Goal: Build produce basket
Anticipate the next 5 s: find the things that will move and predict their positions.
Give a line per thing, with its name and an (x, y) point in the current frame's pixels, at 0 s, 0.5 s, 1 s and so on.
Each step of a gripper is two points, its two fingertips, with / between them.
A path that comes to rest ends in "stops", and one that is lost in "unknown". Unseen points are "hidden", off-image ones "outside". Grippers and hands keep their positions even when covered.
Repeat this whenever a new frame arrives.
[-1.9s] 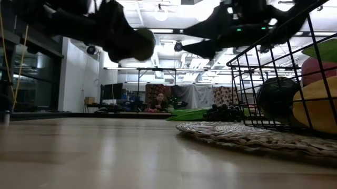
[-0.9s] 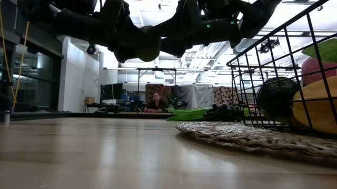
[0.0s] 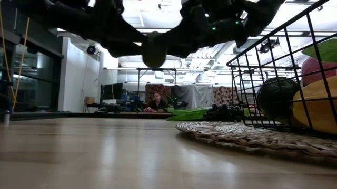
green pear: (154, 50) (196, 31) (209, 24) (222, 18) (247, 16) (274, 16) (296, 17) (293, 20) (292, 21) (286, 25) (281, 57)
robot's left gripper: (149, 43)/(148, 33) (121, 25)/(115, 11) (116, 16)/outside (116, 17)/(108, 1) (116, 19)/(109, 3) (116, 19)/(110, 4) (116, 21)/(111, 6) (116, 24)/(113, 10) stops
robot's right gripper: (155, 41)/(154, 48) (197, 21)/(195, 30) (211, 15)/(207, 25) (225, 2)/(213, 20) (247, 18)/(235, 37) (275, 11)/(260, 36) outside/(277, 28) (303, 1)/(274, 31) (303, 2)/(274, 31) (295, 7)/(270, 34) (284, 17)/(264, 45)

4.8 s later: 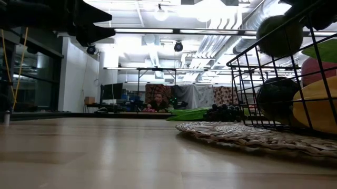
green pear: (280, 36) (282, 88) stops
robot's left gripper: (116, 24)/(113, 10) (116, 24)/(113, 10) (117, 19)/(112, 2) (116, 13)/outside (116, 13)/outside (116, 13)/outside (116, 15)/outside (116, 16)/outside (116, 17)/outside (117, 20)/(111, 2) (117, 21)/(112, 4)
robot's right gripper: (286, 18)/(266, 43) (292, 16)/(268, 48) (245, 4)/(236, 20) (216, 18)/(209, 34) (205, 31)/(201, 45) (203, 33)/(202, 45) (211, 77)/(226, 80) (216, 96)/(231, 97) (219, 98)/(227, 99) (221, 103)/(227, 103) (219, 102)/(225, 104)

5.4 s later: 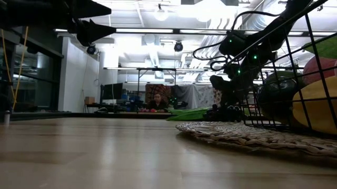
bunch of dark grapes: (224, 114) (223, 114) (223, 114) (221, 111) (209, 78) (195, 51) (191, 40) (218, 22) (287, 10) (303, 31) (305, 64)
robot's right gripper: (222, 103)/(226, 104) (223, 103)/(225, 104) (223, 103)/(224, 103) (221, 99)/(221, 99) (215, 63)/(215, 63) (201, 31)/(201, 31) (201, 31)/(201, 31) outside outside outside outside/(306, 12)

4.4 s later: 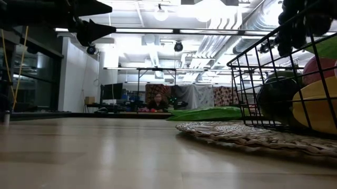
bunch of dark grapes: (302, 23) (305, 64) stops
robot's left gripper: (117, 20)/(113, 2) (117, 20)/(113, 2) (117, 20)/(113, 2) (117, 20)/(113, 2) (117, 20)/(113, 2) (117, 20)/(113, 2) (117, 20)/outside (89, 56)/(92, 39) outside outside outside
robot's right gripper: outside outside/(308, 5) (253, 5)/(249, 16) (225, 53)/(226, 58) (215, 40)/(215, 45) (214, 46)/(215, 50) (219, 54)/(222, 58) stops

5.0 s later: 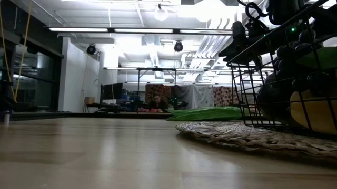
red bell pepper: hidden hidden (1, 94) (102, 59) (140, 36) (141, 35) (142, 36) (142, 38) (143, 39) stops
robot's left gripper: outside outside outside (112, 52)/(104, 44) (154, 28)/(150, 16) (148, 33)/(145, 21) (148, 34)/(146, 23) (148, 34)/(146, 22) (148, 36)/(146, 28) (147, 38)/(146, 31) (147, 40)/(146, 33)
robot's right gripper: (219, 55)/(223, 59) (219, 55)/(223, 59) (219, 55)/(223, 59) (219, 56)/(222, 60) (216, 55)/(219, 59) (214, 48)/(215, 53) (205, 31)/(205, 38) (172, 27)/(174, 41) (145, 22)/(148, 39) (144, 22)/(146, 38) (143, 27)/(146, 36)

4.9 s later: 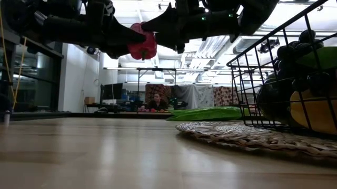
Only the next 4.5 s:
red bell pepper: (142, 41) (142, 41) (156, 43) (187, 33) (211, 19) (227, 5) (296, 1) hidden hidden (332, 43)
robot's left gripper: (147, 40)/(146, 33) (147, 40)/(146, 32) (136, 48)/(136, 38) (118, 24)/(112, 8) (116, 16)/outside (116, 16)/outside (116, 17)/outside (116, 19)/(109, 1) stops
robot's right gripper: (143, 26)/(146, 36) (143, 27)/(146, 36) (155, 24)/(156, 33) (185, 29)/(186, 36) (211, 10)/(209, 19) outside/(219, 4) outside/(282, 11) (312, 33)/(316, 45) (319, 49)/(322, 56) (313, 49)/(317, 56)

